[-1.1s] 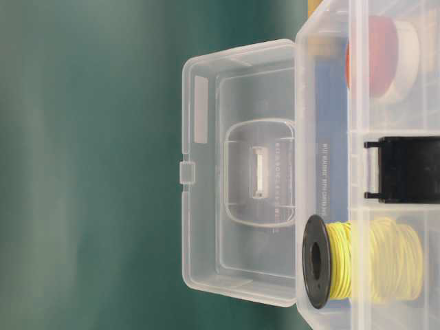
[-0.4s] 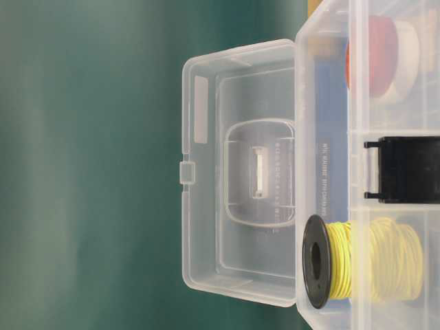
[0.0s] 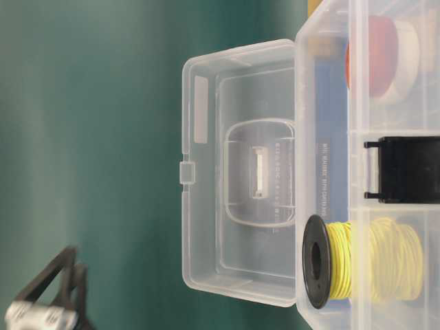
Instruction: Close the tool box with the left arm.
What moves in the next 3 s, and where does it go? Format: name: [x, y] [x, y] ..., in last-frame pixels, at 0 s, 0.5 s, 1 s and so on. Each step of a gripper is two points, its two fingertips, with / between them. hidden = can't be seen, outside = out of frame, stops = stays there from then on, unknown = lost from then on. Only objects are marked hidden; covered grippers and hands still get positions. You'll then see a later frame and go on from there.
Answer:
clear plastic toolbox lid: [241, 173] [241, 173] [239, 173] [228, 173] [229, 173] [295, 169] [296, 168]
black robot gripper: [74, 247]/[85, 265] [167, 199]/[163, 197] [204, 205]/[199, 202] [178, 211]/[173, 207] [155, 239]/[149, 232] [195, 313]/[190, 303] outside

